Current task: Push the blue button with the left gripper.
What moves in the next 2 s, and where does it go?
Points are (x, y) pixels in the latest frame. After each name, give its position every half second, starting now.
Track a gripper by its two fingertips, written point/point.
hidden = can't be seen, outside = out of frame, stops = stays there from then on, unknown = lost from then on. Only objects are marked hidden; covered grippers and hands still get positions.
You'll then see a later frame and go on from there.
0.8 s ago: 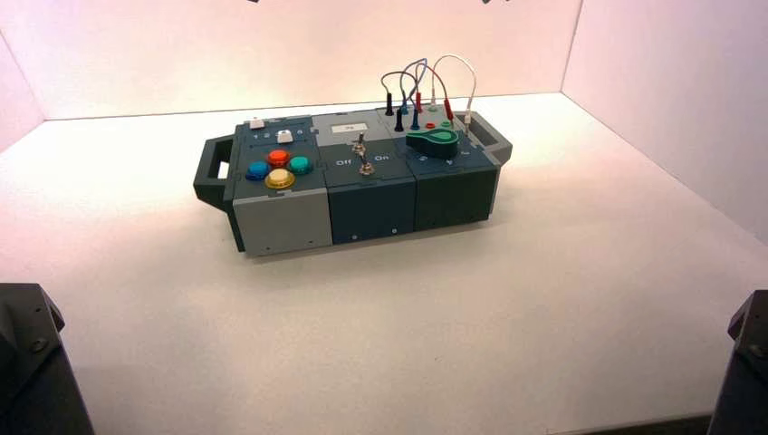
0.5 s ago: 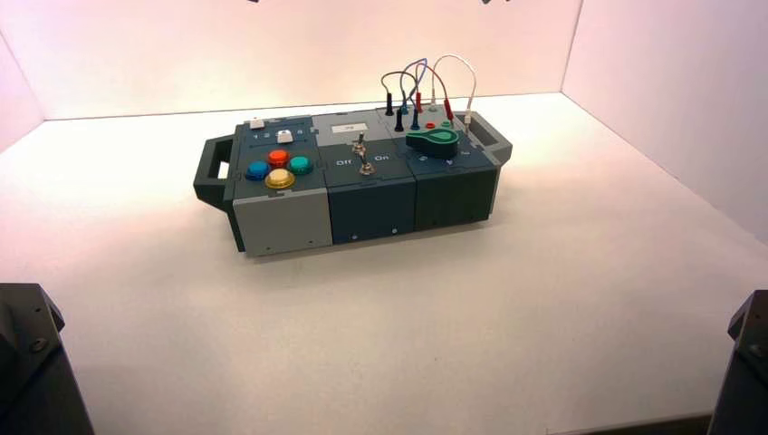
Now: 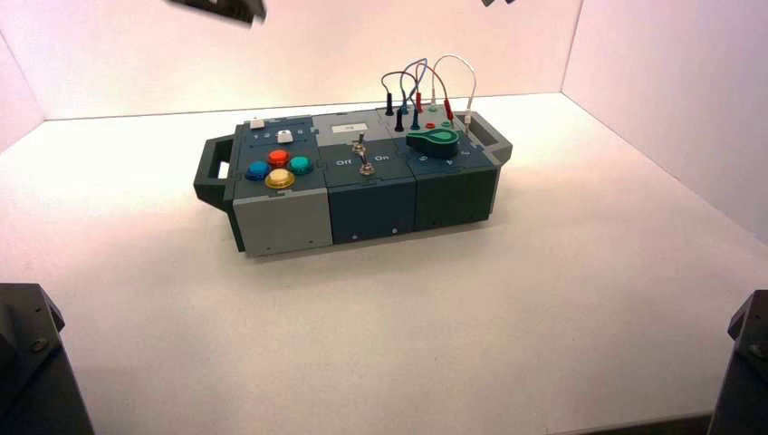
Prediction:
left gripper: (263, 22)/(251, 25) (248, 82)/(240, 85) (242, 125)/(237, 127) (249, 142)/(244, 143) (256, 159)/(251, 159)

